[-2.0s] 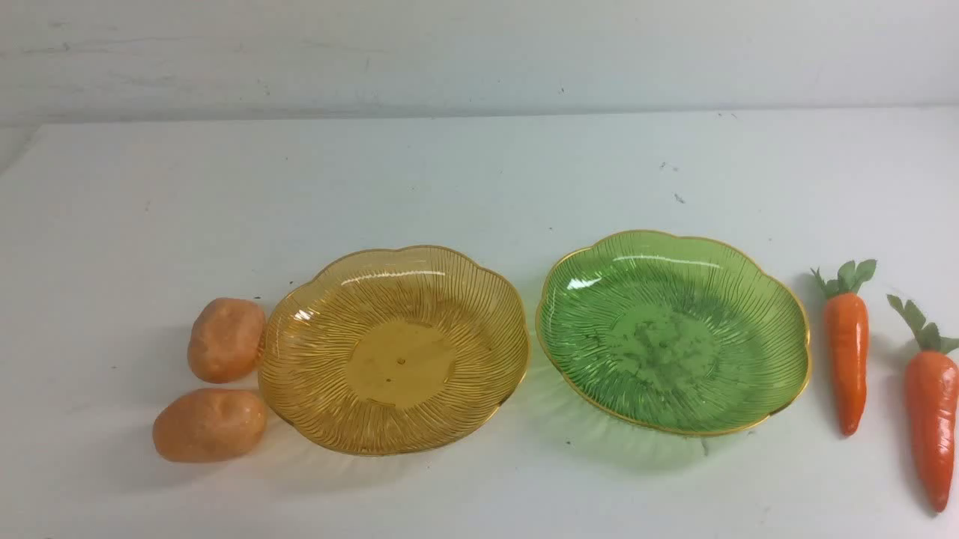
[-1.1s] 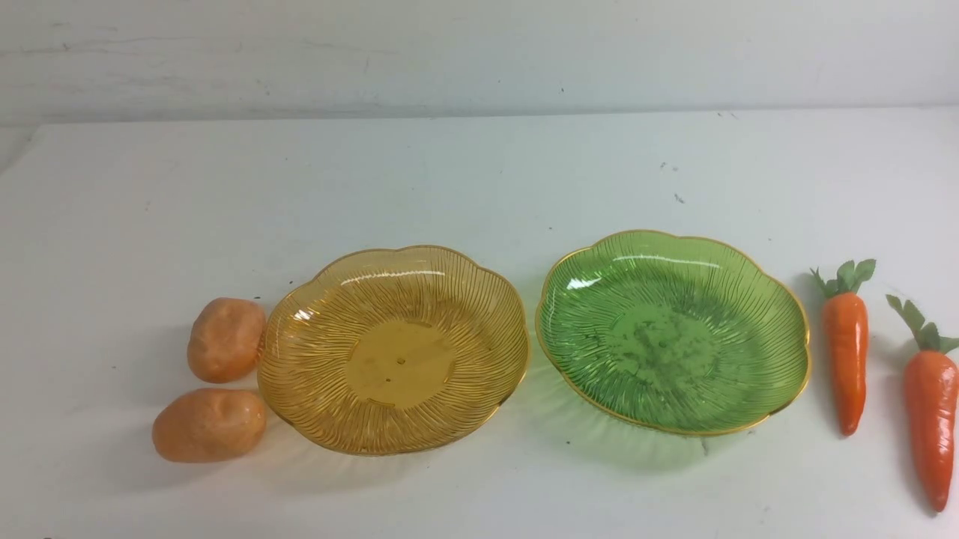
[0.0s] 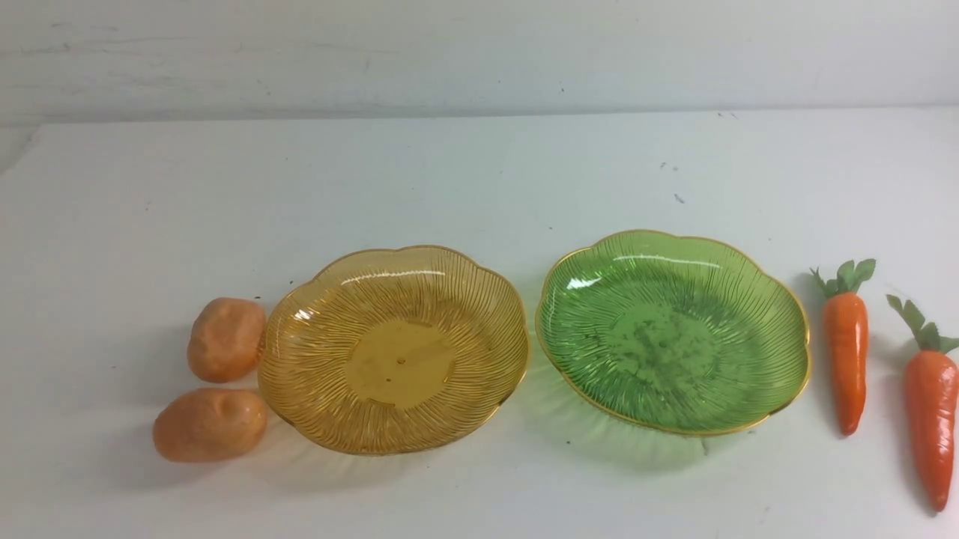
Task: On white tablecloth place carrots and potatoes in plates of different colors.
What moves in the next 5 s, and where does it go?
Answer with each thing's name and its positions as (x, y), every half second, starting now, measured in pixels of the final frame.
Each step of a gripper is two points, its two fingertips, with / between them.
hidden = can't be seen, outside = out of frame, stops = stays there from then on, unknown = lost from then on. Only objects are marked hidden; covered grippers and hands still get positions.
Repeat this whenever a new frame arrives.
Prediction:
large oval potato: (210, 425) (210, 425) (210, 425) (209, 425) (212, 419) (244, 387) (306, 330) (351, 314) (373, 317) (338, 314) (332, 313)
robot's left gripper: outside (152, 434)/(152, 434) (189, 384)/(200, 394) (188, 384)/(232, 431) (186, 392)/(219, 446) (190, 408)/(216, 445) (197, 419)/(232, 437) (328, 307)/(367, 313) (312, 312)/(380, 322) (186, 280)/(191, 281) (177, 304)/(236, 309)

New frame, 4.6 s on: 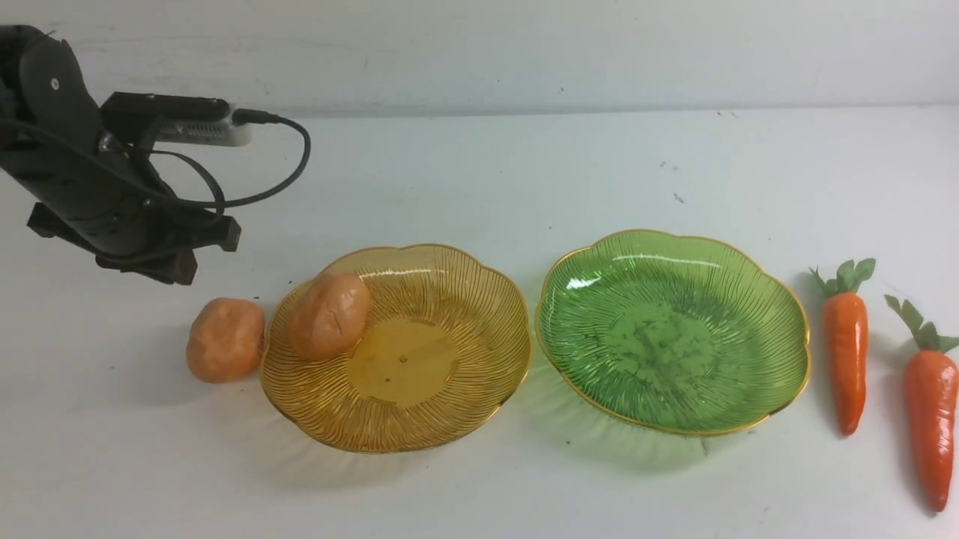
large oval potato: (328, 314) (333, 312) (337, 310) (341, 310) (346, 310) stops
stubby potato: (226, 340) (222, 339) (217, 338) (282, 346) (347, 353) (403, 363) (419, 379) stops
orange carrot with green leaves: (847, 344) (847, 344) (847, 344) (847, 344) (847, 344) (847, 344) (847, 344) (850, 342) (839, 312) (699, 309) (647, 331)
robot's left gripper: (183, 272)/(196, 273) (180, 319)/(245, 324) (193, 339)/(238, 344) (328, 309)/(364, 319) (400, 325)/(450, 356) (387, 325)/(409, 337) (257, 304)/(257, 304) (144, 464)/(144, 464) (155, 418)/(155, 418) (146, 423)/(146, 423) (138, 422)/(138, 422)
robot's right gripper: outside outside outside outside outside outside (936, 381)/outside (852, 408)/(910, 420) (756, 331)/(792, 343) (664, 344)/(731, 350) outside

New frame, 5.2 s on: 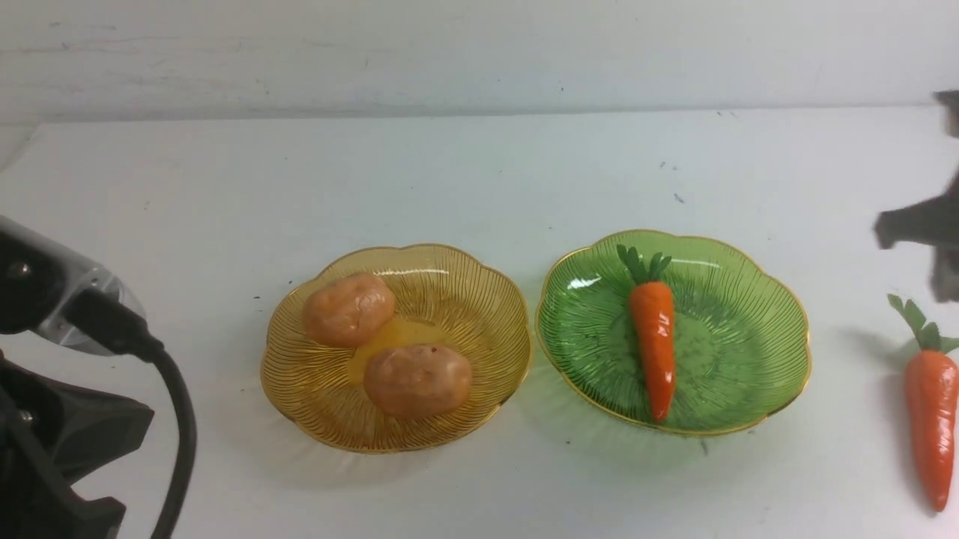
orange carrot with green leaves: (931, 404) (931, 404) (929, 395) (728, 250) (713, 287) (697, 324) (694, 331) stops
robot's left gripper: (138, 422)/(138, 422) (133, 429)/(133, 429) (133, 430)/(133, 430) (127, 443)/(127, 443) (165, 361)/(165, 361) (167, 338)/(167, 338) outside outside outside (11, 495)/(11, 495) outside
robot's right gripper: outside (939, 469)/outside (751, 292)/(783, 303) (773, 266)/(815, 271) outside outside outside outside stops

